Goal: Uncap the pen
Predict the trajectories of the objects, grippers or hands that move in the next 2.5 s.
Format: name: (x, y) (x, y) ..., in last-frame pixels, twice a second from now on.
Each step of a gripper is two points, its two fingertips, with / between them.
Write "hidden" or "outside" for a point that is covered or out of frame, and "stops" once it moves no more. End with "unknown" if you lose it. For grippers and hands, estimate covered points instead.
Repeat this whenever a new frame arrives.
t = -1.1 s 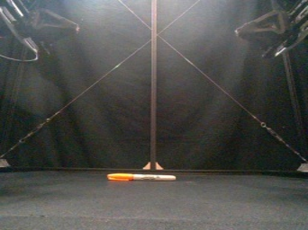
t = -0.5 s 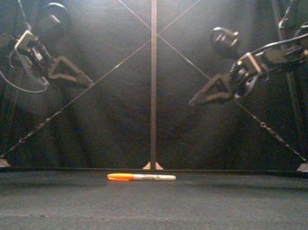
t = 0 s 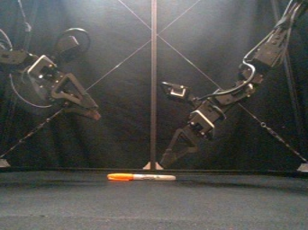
marker pen with orange cap: (141, 177) (141, 177) (141, 161) (140, 145) stops
robot's left gripper: (89, 110)/(84, 101) (93, 112)/(88, 103) (105, 118)/(102, 111) (109, 133)/(106, 128) (108, 135)/(105, 132) (108, 136)/(106, 134)
robot's right gripper: (164, 147)/(164, 148) (159, 163)/(160, 162) (159, 152)/(159, 152) (158, 131)/(158, 132) stops

